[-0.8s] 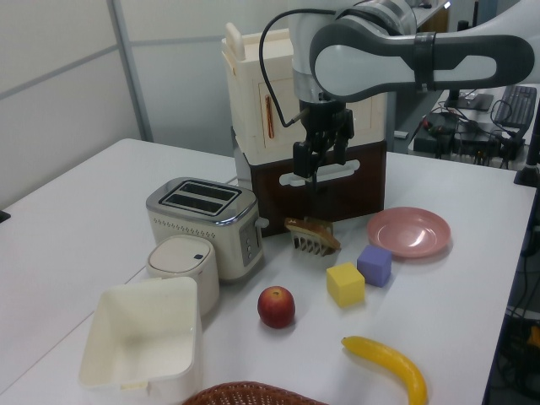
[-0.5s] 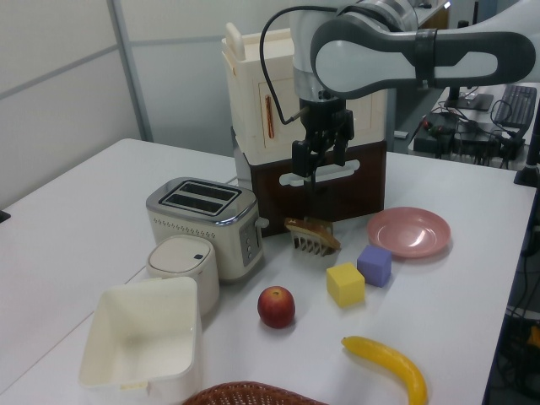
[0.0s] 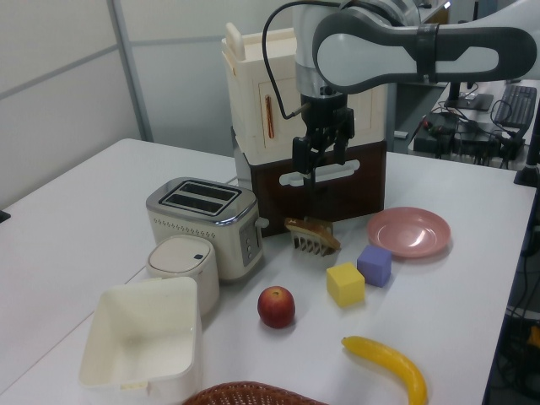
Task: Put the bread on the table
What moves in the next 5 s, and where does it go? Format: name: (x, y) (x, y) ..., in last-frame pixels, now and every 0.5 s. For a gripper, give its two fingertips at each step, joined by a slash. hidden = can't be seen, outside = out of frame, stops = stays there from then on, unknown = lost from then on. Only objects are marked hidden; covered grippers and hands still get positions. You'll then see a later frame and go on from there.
gripper: (339, 165)/(311, 187) (339, 165)/(311, 188) (339, 165)/(312, 188) (336, 173)/(310, 196) (299, 279)/(287, 320) (293, 382)/outside outside outside outside outside outside

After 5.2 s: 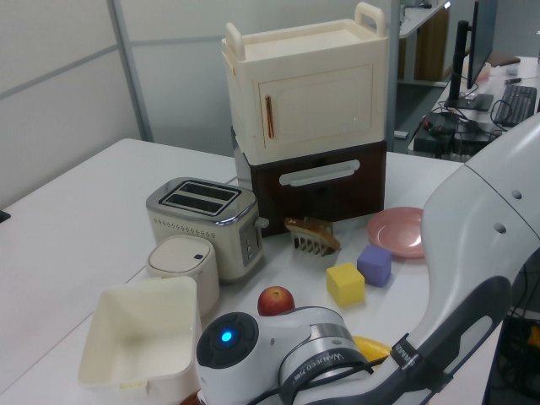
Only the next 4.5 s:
striped bread roll: hidden hidden (243, 402) (267, 353) (280, 310) (288, 296) (299, 307) (287, 367) stops
gripper: outside outside outside (273, 352)/(270, 357) (283, 295)/(280, 299) (290, 290)/(285, 297) (299, 279)/(284, 298) (304, 268)/(277, 303) (321, 199)/(290, 227) (351, 147)/(319, 167)

